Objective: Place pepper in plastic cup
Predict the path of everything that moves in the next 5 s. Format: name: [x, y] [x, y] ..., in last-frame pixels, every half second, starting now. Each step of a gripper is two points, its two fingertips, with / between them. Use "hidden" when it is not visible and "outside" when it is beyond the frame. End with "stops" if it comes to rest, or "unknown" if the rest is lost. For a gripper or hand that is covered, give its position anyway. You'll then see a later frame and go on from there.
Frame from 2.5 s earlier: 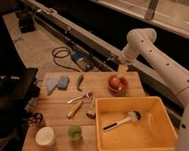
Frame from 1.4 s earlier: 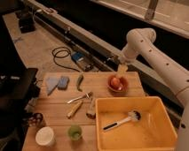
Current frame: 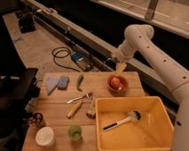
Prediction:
robot's right gripper: [116, 76]/[111, 59] [102, 78]/[90, 63] [101, 78]/[89, 64] [95, 80]/[82, 68] [89, 80]/[76, 69] [85, 84]/[74, 73] [85, 84]/[74, 74] [84, 86]/[74, 75] [83, 89]/[73, 78] [81, 89]/[75, 83] [79, 85]/[78, 84]

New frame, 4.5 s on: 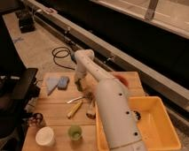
green chili pepper: [80, 83] [81, 84] [80, 80] [79, 79] [75, 89] [72, 97] [71, 100] [67, 108] [61, 116] [57, 116] [56, 118]
robot's right gripper: [81, 89]/[75, 83] [79, 85]/[78, 84] [79, 82]/[78, 81] [77, 79]/[77, 78] [74, 89]/[73, 88] [73, 96]/[72, 96] [73, 97]/[72, 96] [70, 107]/[69, 106] [63, 115]/[61, 114] [59, 116]/[58, 115] [58, 116]/[57, 115]

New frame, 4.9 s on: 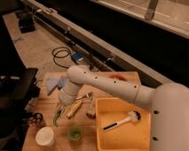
green chili pepper: [57, 116] [55, 128] [53, 138] [56, 140] [60, 139] [65, 137] [69, 134] stops
green plastic cup: [75, 133] [75, 133] [75, 133] [75, 133] [75, 133] [75, 133] [76, 133] [78, 133] stops
robot's right gripper: [59, 116]/[58, 115] [56, 124]/[55, 123] [55, 134]/[54, 133] [57, 139]/[56, 138] [60, 139]/[59, 138] [65, 137]/[64, 136] [71, 138]/[66, 129] [74, 142]/[63, 123] [74, 143]/[63, 125] [74, 143]/[64, 124] [76, 138]/[64, 118]

